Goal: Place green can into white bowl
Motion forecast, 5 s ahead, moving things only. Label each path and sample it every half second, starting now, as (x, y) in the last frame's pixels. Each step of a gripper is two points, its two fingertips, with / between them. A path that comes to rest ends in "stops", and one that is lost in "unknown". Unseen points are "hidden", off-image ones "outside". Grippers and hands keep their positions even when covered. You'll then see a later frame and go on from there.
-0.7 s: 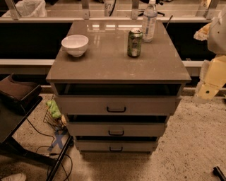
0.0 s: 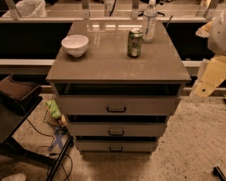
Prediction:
robot gripper: (198, 99)/(191, 95) (188, 91)/(186, 87) (179, 83)/(180, 79) (172, 76)/(175, 71) (169, 70)/(173, 65) (159, 62)/(164, 58) (136, 51)/(142, 47) (126, 49)/(133, 46) (121, 47)/(127, 44) (118, 44)/(125, 40) (120, 40)/(127, 36)

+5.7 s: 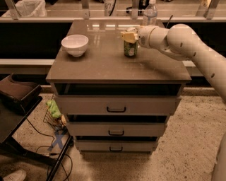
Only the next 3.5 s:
green can: (131, 42) (120, 23) (105, 12) (90, 9) (84, 15) (80, 21) (77, 26) (74, 31)
robot gripper: (122, 36)/(129, 31) (109, 15)/(117, 10) (93, 4)/(101, 2) (79, 1)/(87, 0) (72, 7)/(80, 3) (67, 14)/(75, 8) (64, 19)/(72, 13) (61, 24)/(69, 17)

